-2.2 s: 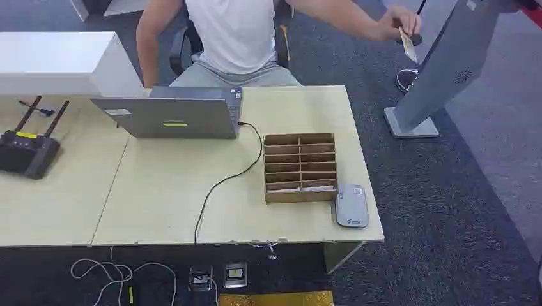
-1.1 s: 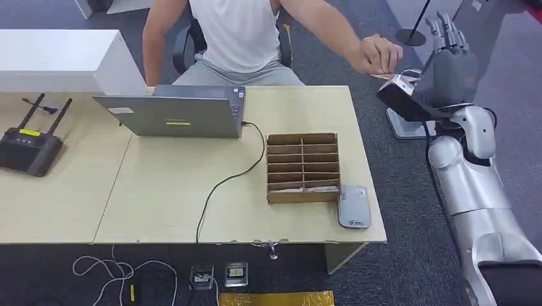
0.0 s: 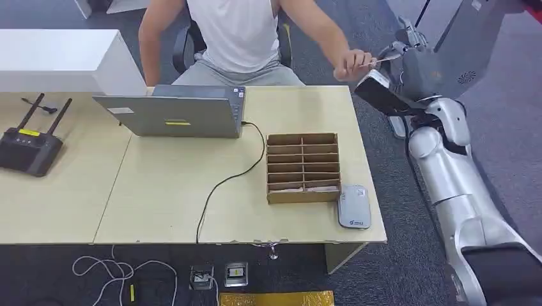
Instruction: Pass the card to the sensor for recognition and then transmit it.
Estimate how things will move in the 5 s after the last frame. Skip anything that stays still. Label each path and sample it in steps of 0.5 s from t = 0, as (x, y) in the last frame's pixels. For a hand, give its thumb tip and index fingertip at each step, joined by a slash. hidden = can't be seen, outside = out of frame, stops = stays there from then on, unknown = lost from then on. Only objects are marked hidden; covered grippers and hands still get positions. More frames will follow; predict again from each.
beige ID card: (379, 61) (380, 100) (381, 140) (375, 162) (368, 180) (366, 192) (365, 200) (363, 202) (372, 169) (395, 93) (383, 64)
human hand on the left: (344, 74)/(351, 72) (348, 99)/(356, 99) (353, 124)/(362, 126) (352, 128)/(362, 130) (351, 127)/(361, 128) (346, 124)/(359, 124) (344, 123)/(357, 121) (344, 124)/(357, 122) (343, 125)/(356, 123) (345, 115)/(361, 116) (371, 70)/(381, 78)
right robot hand: (387, 63)/(389, 50) (385, 103)/(387, 90) (384, 142)/(385, 130) (378, 164)/(378, 152) (371, 182)/(371, 171) (369, 194)/(368, 182) (367, 202)/(365, 190) (363, 205)/(361, 193) (373, 172)/(372, 160) (396, 97)/(397, 83) (386, 68)/(386, 53)

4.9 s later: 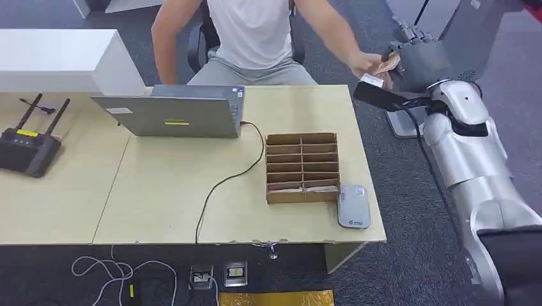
beige ID card: (387, 64) (364, 69) (328, 95) (330, 104) (335, 101) stops
human hand on the left: (373, 70)/(384, 79) (356, 72)/(364, 76) (325, 89)/(332, 92) (329, 96)/(336, 97) (331, 99)/(340, 106) (332, 108)/(344, 119) (333, 120)/(349, 134) (333, 133)/(354, 150) (333, 138)/(356, 156) stops
right robot hand: (390, 68)/(390, 53) (372, 69)/(371, 51) (369, 70)/(373, 32) (381, 42)/(399, 2) (369, 48)/(406, 2) (362, 76)/(401, 27) (357, 119)/(389, 67) (353, 162)/(377, 107) (349, 183)/(367, 133) (344, 189)/(358, 148) (339, 194)/(350, 161)

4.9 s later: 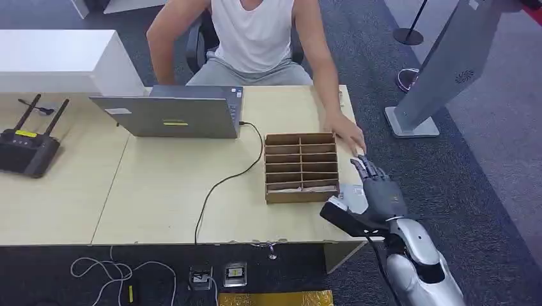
pale pink card: (319, 189) (319, 189) (319, 189) (319, 189) (319, 189) (319, 189) (319, 189) (319, 189) (321, 190) (323, 181) (333, 136)
human hand on the left: (333, 137)/(356, 156) (333, 137)/(356, 156) (333, 137)/(356, 156) (333, 137)/(356, 156) (333, 137)/(356, 156) (333, 137)/(356, 156) (333, 137)/(356, 156) (333, 137)/(356, 156) (329, 139)/(356, 156) (327, 134)/(355, 146) (325, 107)/(345, 118)
right robot hand: (340, 194)/(351, 161) (334, 196)/(345, 165) (329, 194)/(339, 162) (323, 191)/(328, 152) (319, 192)/(321, 150) (318, 195)/(320, 156) (319, 196)/(321, 160) (320, 197)/(322, 163) (324, 194)/(326, 183) (325, 186)/(327, 174) (333, 141)/(335, 127)

